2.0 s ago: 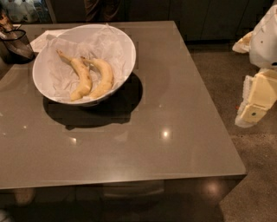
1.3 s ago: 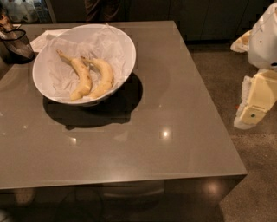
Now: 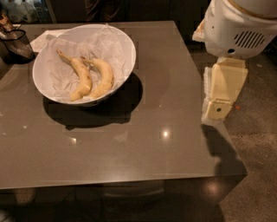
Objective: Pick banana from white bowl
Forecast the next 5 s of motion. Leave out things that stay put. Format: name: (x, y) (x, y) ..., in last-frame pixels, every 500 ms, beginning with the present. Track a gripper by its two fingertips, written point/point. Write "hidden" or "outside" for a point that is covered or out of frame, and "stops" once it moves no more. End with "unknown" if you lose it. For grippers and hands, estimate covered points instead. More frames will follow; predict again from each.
robot gripper: (209, 123)/(194, 39) (177, 109)/(175, 41) (152, 99)/(154, 41) (140, 94)/(146, 42) (123, 84)/(135, 43) (105, 76)/(125, 44) (87, 76)/(118, 47) (80, 75)/(110, 52) (80, 75)/(109, 56) (83, 77)/(113, 60) (84, 77)/(115, 62)

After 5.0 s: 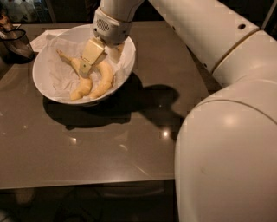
robot gripper: (84, 77)/(115, 62) (82, 77)/(113, 61) (82, 78)/(110, 63) (86, 79)/(114, 66) (87, 80)/(115, 67) (87, 82)/(114, 69) (87, 83)/(113, 70) (87, 84)/(112, 71) (87, 85)/(111, 72) (89, 86)/(111, 73) (92, 86)/(111, 74)

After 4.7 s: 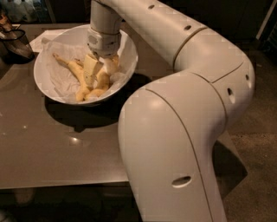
yellow banana: (98, 79) (98, 80) (97, 80) (95, 80) (96, 76) (97, 71) (94, 67) (90, 62) (89, 56) (89, 50) (89, 43)
robot gripper: (90, 86)/(111, 74) (93, 85)/(111, 75) (94, 85)/(108, 75) (93, 85)/(104, 76) (96, 79)/(106, 72) (98, 72)/(108, 67) (96, 67)/(106, 62) (92, 62)/(103, 57) (92, 55)/(102, 50) (92, 49)/(102, 44) (92, 42)/(101, 38)

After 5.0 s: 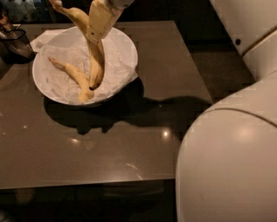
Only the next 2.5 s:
yellow banana: (89, 43) (86, 44) (84, 44) (80, 42) (72, 43) (67, 44)
robot gripper: (92, 42)/(101, 38) (89, 42)/(97, 38) (86, 42)/(95, 38) (83, 41)/(91, 37) (75, 41)/(83, 37) (69, 42)/(78, 38)

